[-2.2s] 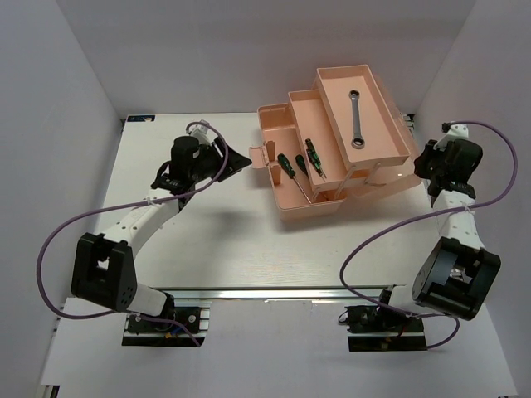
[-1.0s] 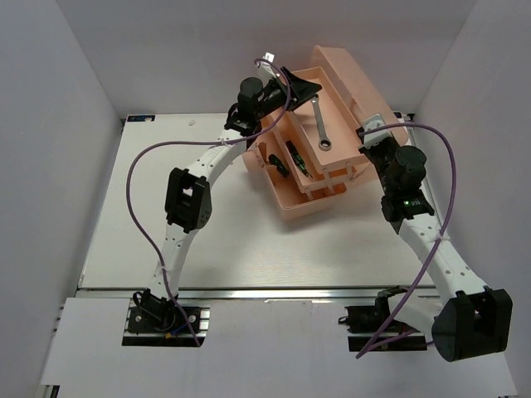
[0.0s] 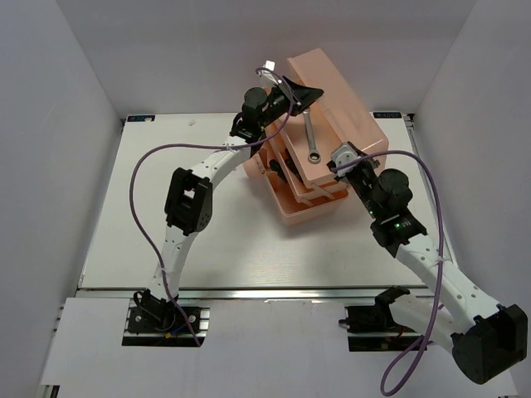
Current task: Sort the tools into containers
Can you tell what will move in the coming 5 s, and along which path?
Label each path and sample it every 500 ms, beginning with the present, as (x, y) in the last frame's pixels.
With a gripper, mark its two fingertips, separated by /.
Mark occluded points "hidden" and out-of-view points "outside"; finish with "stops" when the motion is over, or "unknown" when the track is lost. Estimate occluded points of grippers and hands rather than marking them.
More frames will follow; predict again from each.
translucent pink toolbox: (316, 137) (308, 144) (300, 151) stops
silver wrench: (309, 133) (304, 138) (299, 143) (296, 146) stops
robot's left gripper: (320, 94)/(321, 91) (287, 110)/(288, 107) (257, 141)/(261, 135) (227, 181)/(236, 174) (225, 190)/(225, 190) (256, 174)/(256, 174) (257, 164)/(257, 164) (258, 169)/(258, 169) (265, 172)/(265, 172) stops
robot's right gripper: (341, 147)/(347, 142) (330, 137)/(354, 121) (340, 130)/(365, 118) (336, 126)/(356, 121) (318, 135)/(328, 135) stops

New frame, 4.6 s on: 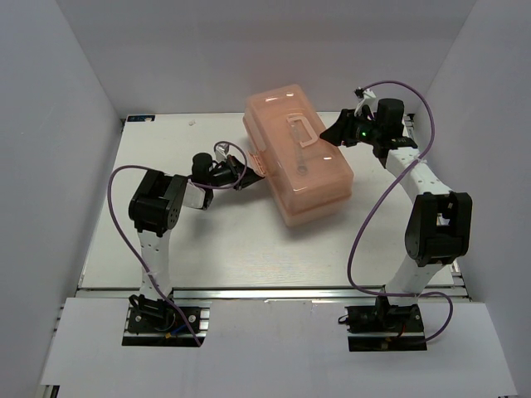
translucent pink toolbox: (299, 154) (299, 154) (299, 154) (299, 154) (299, 154) (299, 154) (299, 154) (298, 154) (303, 156) (308, 157) (310, 157)
silver wrench: (299, 148) (299, 148) (299, 148) (299, 148) (299, 148) (299, 148) (299, 148) (298, 148) (304, 149) (310, 150) (312, 150)
robot's left gripper: (265, 175)/(265, 175) (263, 171)/(263, 171) (259, 171)/(259, 171) (260, 162)/(260, 162) (259, 160)/(259, 160) (246, 166)/(247, 165) (258, 170)/(258, 170) (263, 171)/(263, 171) (219, 182)/(229, 172) (214, 187)/(223, 178) (208, 188)/(218, 180)
robot's right gripper: (320, 136)/(329, 135) (320, 136)/(328, 135) (320, 137)/(328, 135) (320, 137)/(328, 135) (320, 137)/(328, 135) (320, 137)/(328, 135) (320, 137)/(328, 135) (319, 137)/(328, 135) (325, 138)/(344, 134) (335, 140)/(352, 134) (331, 142)/(341, 135)

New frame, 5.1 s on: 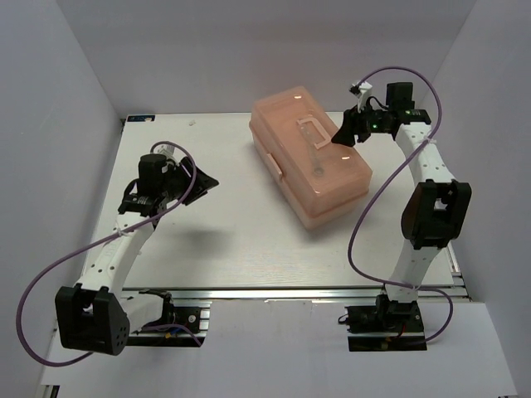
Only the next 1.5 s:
translucent pink toolbox: (310, 157) (330, 153) stops
silver wrench: (312, 150) (334, 143) (339, 143) (339, 143)
robot's left gripper: (207, 190)/(217, 182) (206, 196)/(216, 187) (206, 194)/(217, 186) (211, 173)/(226, 166)
robot's right gripper: (334, 140)/(343, 133) (361, 129)/(369, 122) (361, 127)/(374, 118) (362, 97)/(380, 90)

